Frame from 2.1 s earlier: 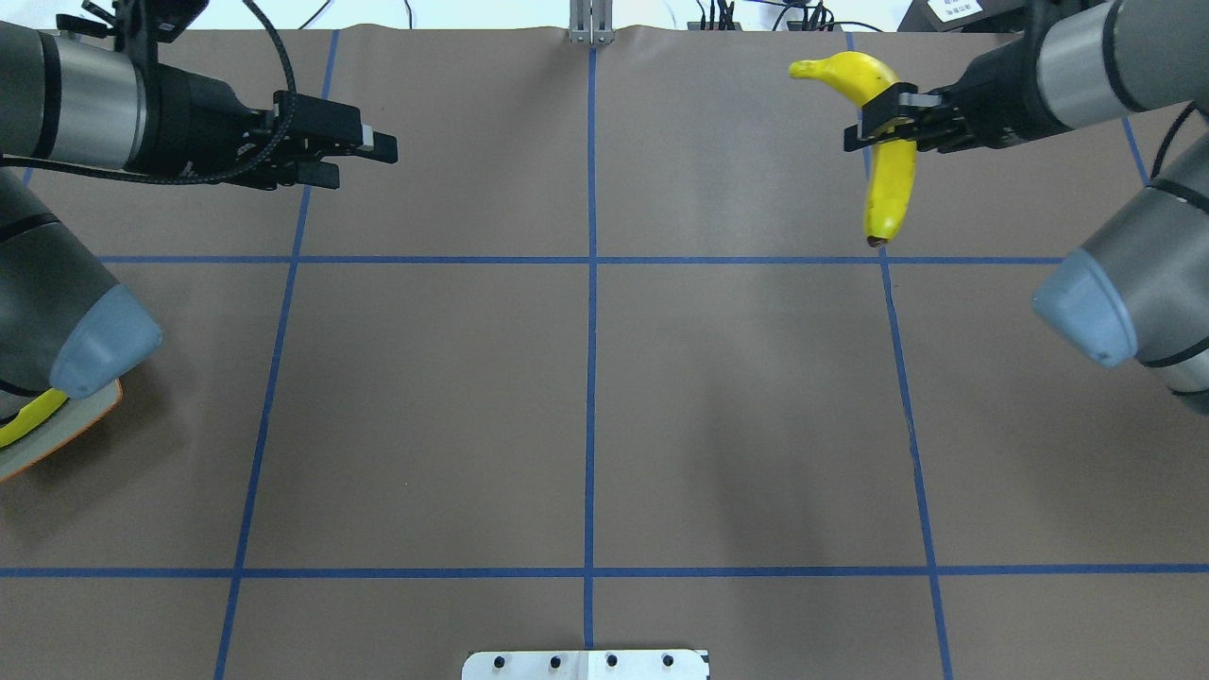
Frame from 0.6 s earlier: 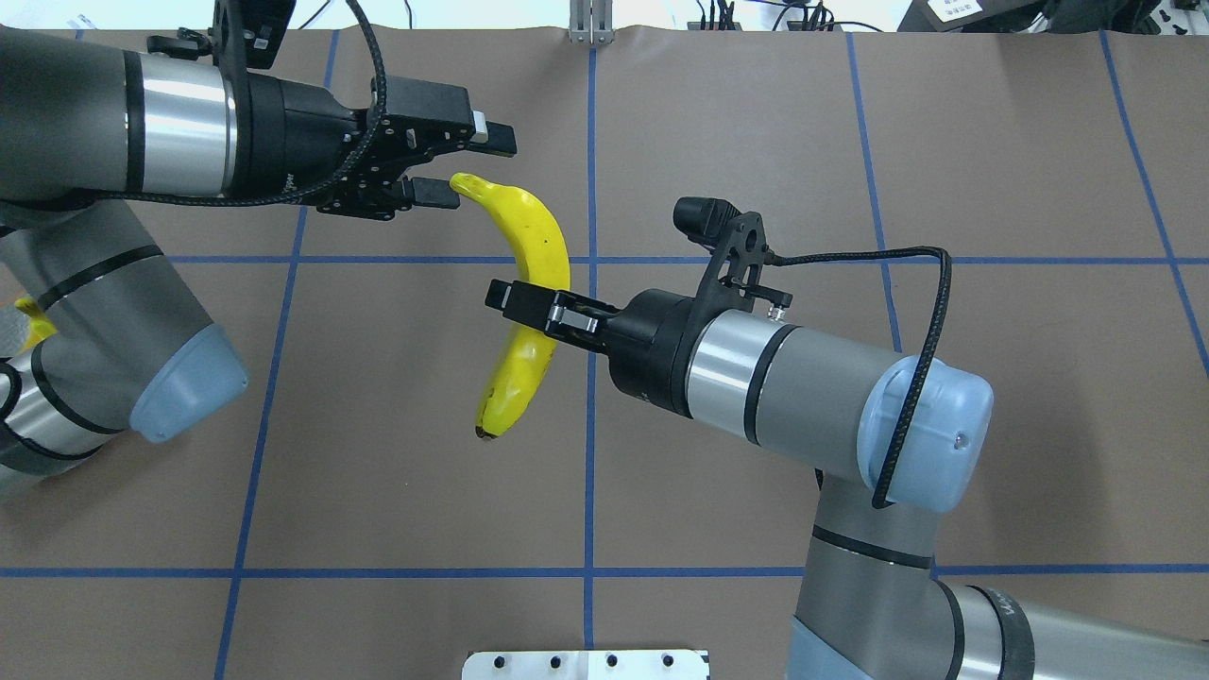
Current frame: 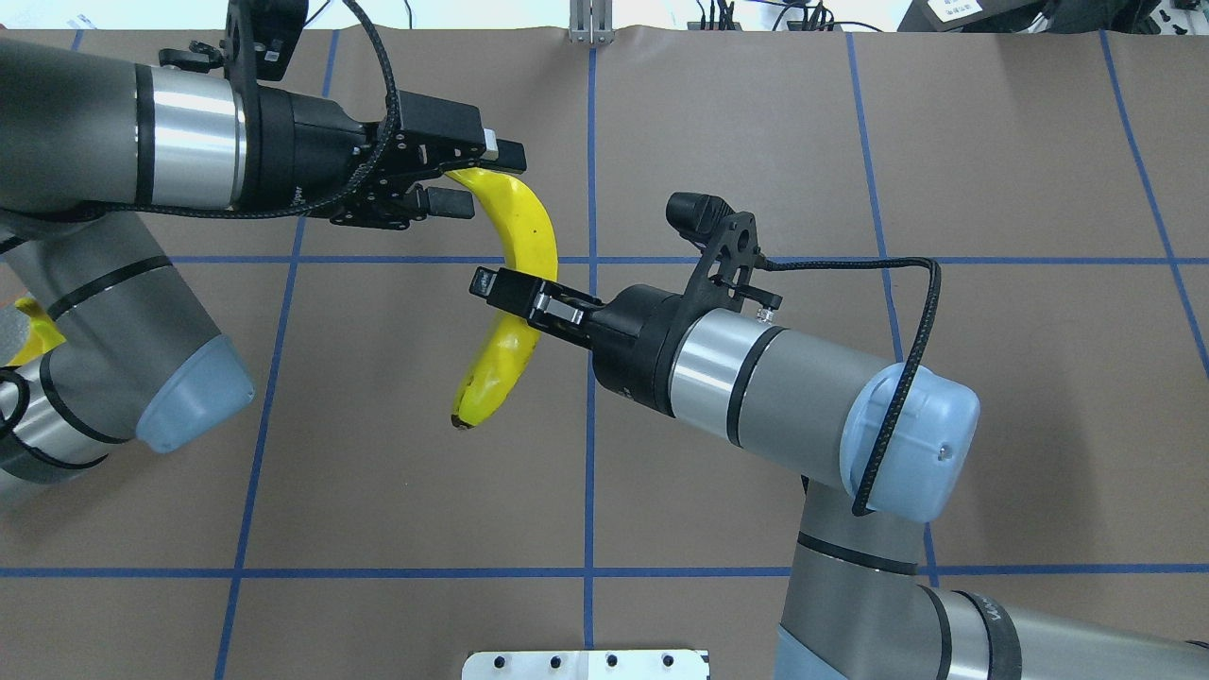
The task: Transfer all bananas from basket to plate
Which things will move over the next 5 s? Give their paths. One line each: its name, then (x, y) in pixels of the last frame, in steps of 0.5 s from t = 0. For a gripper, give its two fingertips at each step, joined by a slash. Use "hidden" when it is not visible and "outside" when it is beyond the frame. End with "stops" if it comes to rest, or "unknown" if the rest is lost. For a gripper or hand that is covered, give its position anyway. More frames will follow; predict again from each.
yellow banana: (520, 291) (511, 283) (500, 274) (496, 270) (495, 267) (474, 272) (370, 301) (227, 345) (81, 391) (49, 400) (45, 399)
robot's left gripper: (473, 202)/(520, 160) (484, 212)/(528, 173) (497, 220)/(536, 188) (507, 223)/(537, 198) (511, 220)/(533, 202) (498, 225)/(520, 207) (396, 260)/(416, 246) (231, 316)/(251, 311) (105, 357)/(128, 363) (59, 375)/(82, 388) (54, 379)/(78, 393)
robot's right gripper: (475, 281)/(509, 295) (472, 259)/(505, 279) (455, 254)/(489, 274) (449, 253)/(483, 274) (438, 247)/(502, 283) (509, 244)/(576, 278) (682, 209)/(743, 236) (858, 210)/(919, 224) (993, 218)/(1053, 221) (1068, 220)/(1127, 218) (1080, 219)/(1139, 216)

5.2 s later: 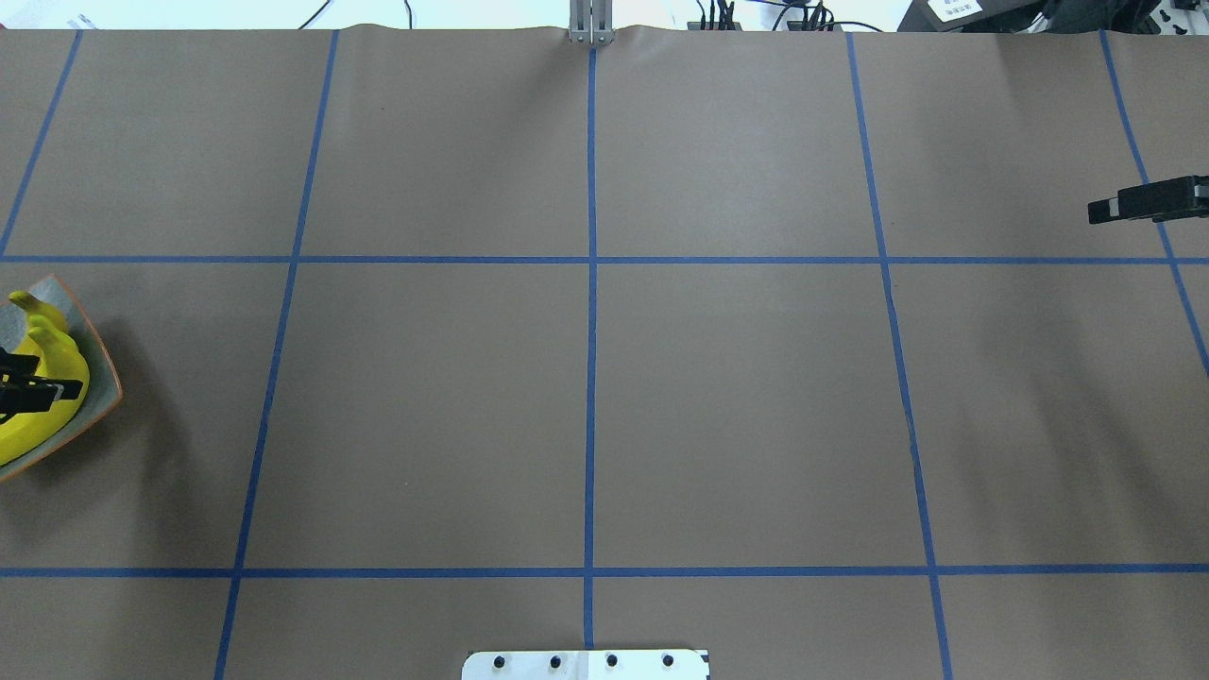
robot's left gripper: (41, 366)/(76, 387) outside/(22, 323) outside/(17, 308) outside/(16, 301) stops
robot's right gripper: (1092, 215)/(1150, 213) (1185, 229)/outside outside outside outside outside outside outside outside outside outside

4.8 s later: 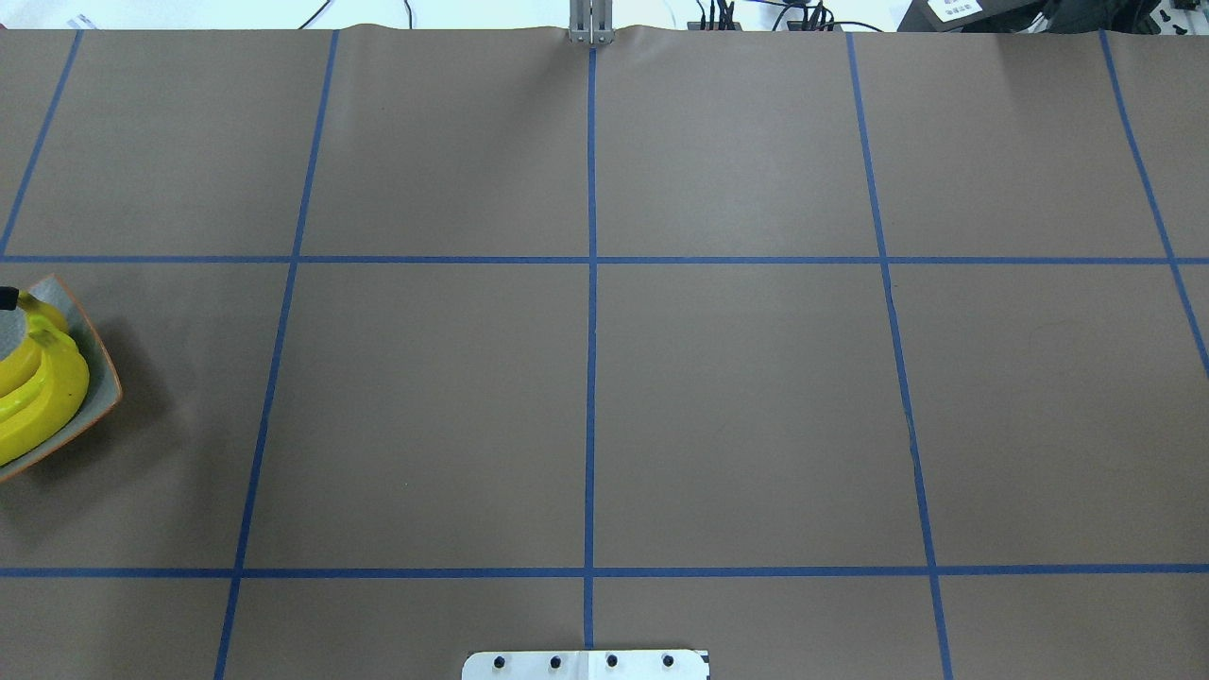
robot's left gripper: outside/(16, 299) outside/(15, 299) outside/(15, 299) outside/(16, 299) outside/(16, 299) outside/(15, 300) outside/(25, 289) outside/(29, 284) outside/(32, 281) outside/(36, 276) (13, 230)/(57, 248)

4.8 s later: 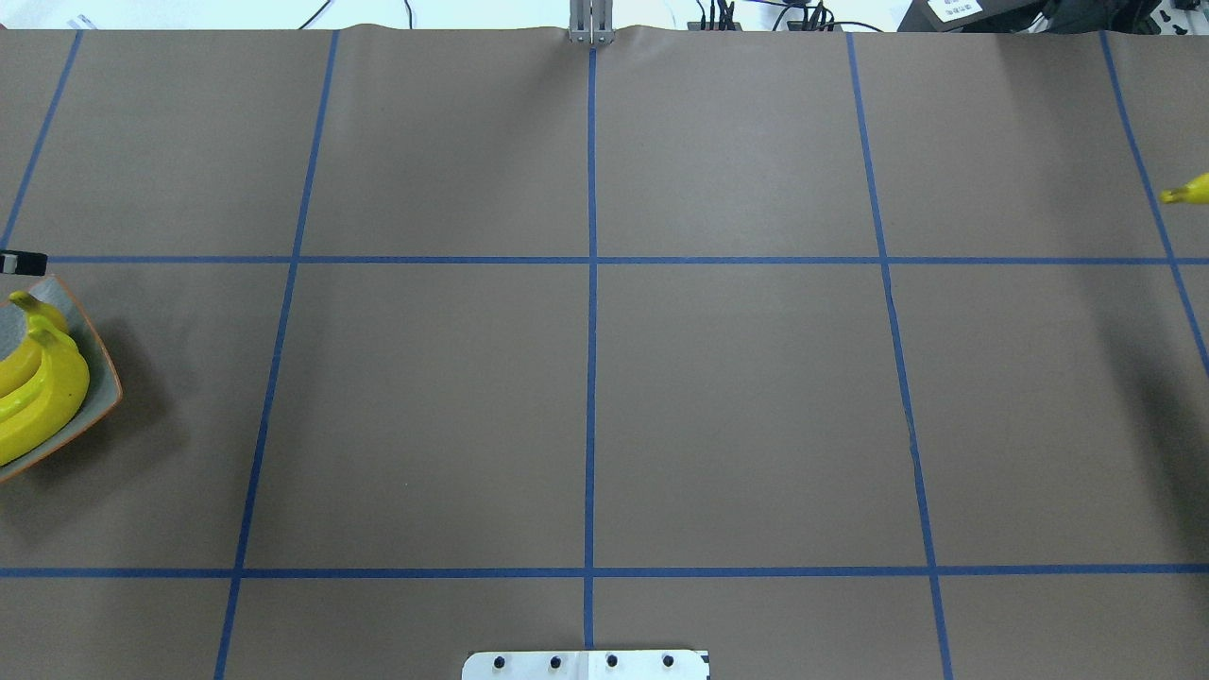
yellow banana: (1203, 185) (1176, 132) (1101, 94) (999, 60) (854, 53) (732, 55) (648, 50) (580, 56) (546, 63) (532, 65) (530, 69)
robot's left gripper: outside/(44, 265) (26, 215)/(70, 230) (76, 164)/(118, 161) (171, 116)/(210, 82) (290, 122)/(322, 62) (382, 136)/(407, 61) (429, 160)/(448, 74) (489, 175)/(501, 85) (513, 156)/(514, 56) (514, 130)/(501, 23) (514, 119)/(498, 14)
robot's right gripper: outside outside (1186, 29)/outside outside/(1090, 5) outside/(937, 5) outside/(814, 15) outside/(734, 21) (644, 11)/(671, 35) (606, 23)/(633, 50) stops

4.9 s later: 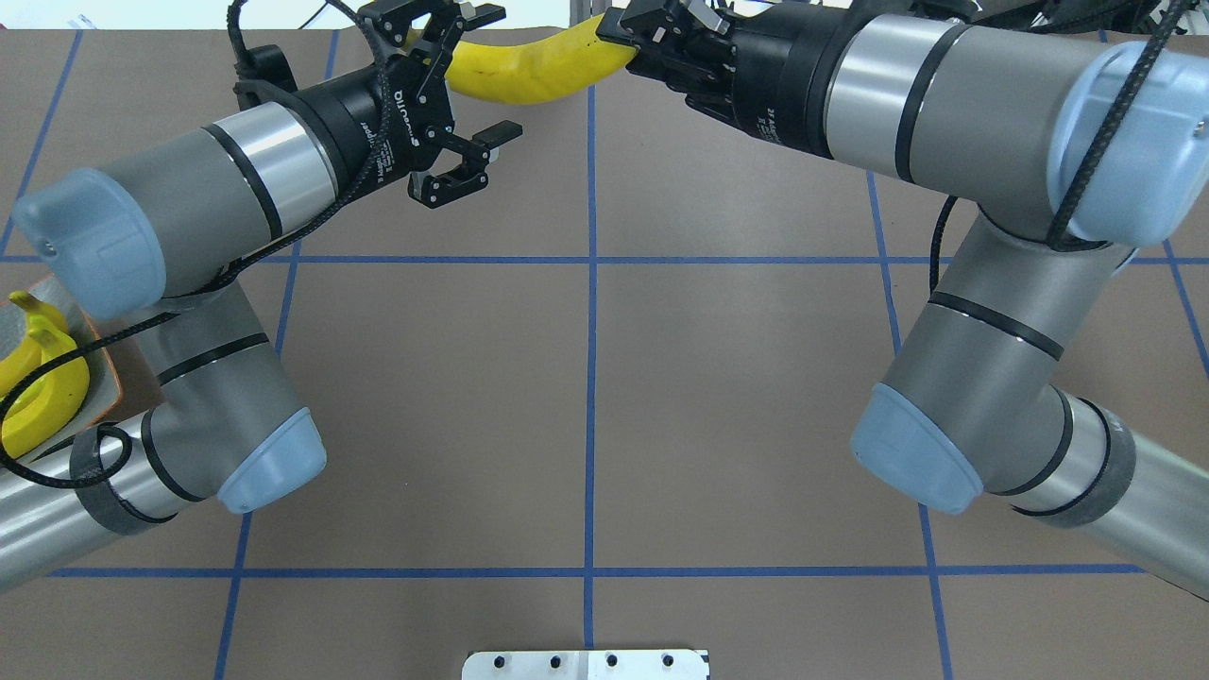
yellow banana: (531, 68) (524, 76) (518, 66) (514, 66) (453, 126) (365, 214) (256, 341) (147, 391) (75, 405) (23, 412) (15, 421)
robot's left gripper: (513, 120)/(497, 14) (516, 114)/(501, 15) (519, 93)/(511, 32) (517, 88)/(509, 37) (481, 122)/(477, 75) (382, 225)/(387, 190) (262, 335)/(277, 320) (162, 376)/(180, 378) (61, 368)/(76, 378) (38, 377)/(51, 392) (32, 387)/(44, 404)
robot's right gripper: (602, 26)/(628, 55) (594, 34)/(620, 65) (590, 41)/(617, 73) (592, 10)/(655, 88) (700, 34)/(761, 93) (869, 65)/(928, 100) (1073, 113)/(1130, 122) outside outside outside outside

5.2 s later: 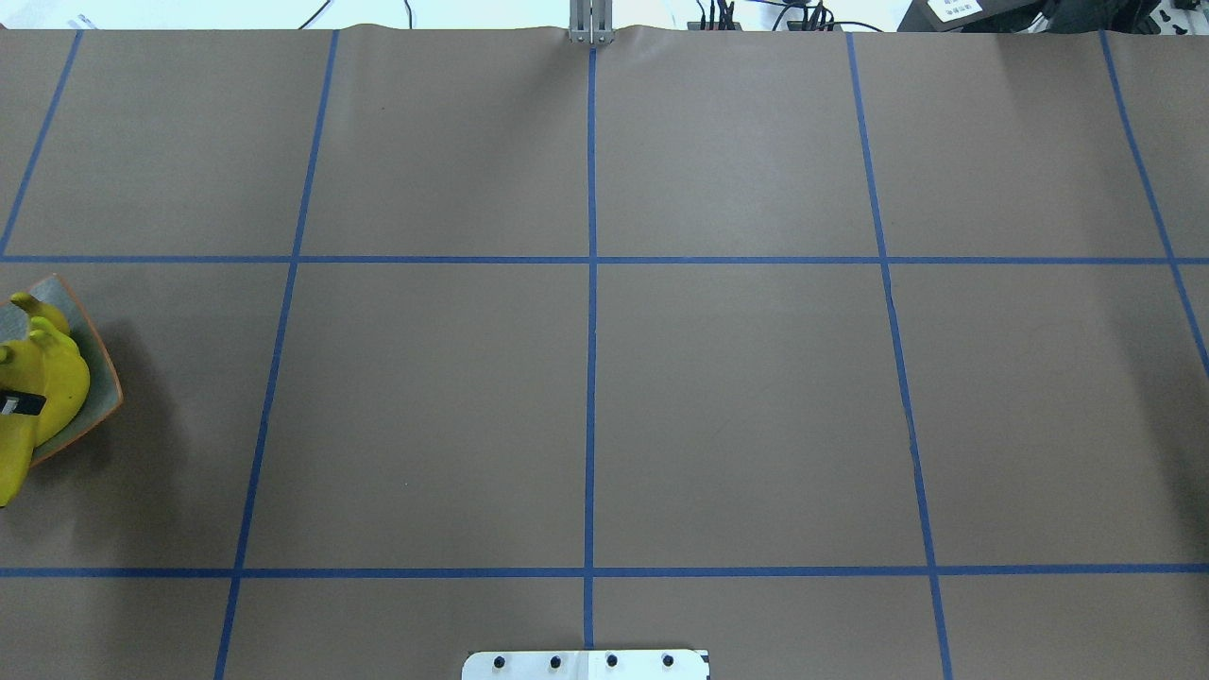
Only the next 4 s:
yellow banana: (13, 423) (21, 429) (37, 533) (28, 591) (21, 599) stops
robot's left gripper: (31, 388)/(43, 405) (33, 384)/(46, 403) (29, 375)/(48, 403) (29, 374)/(49, 403) (11, 351)/(33, 378) outside outside outside outside

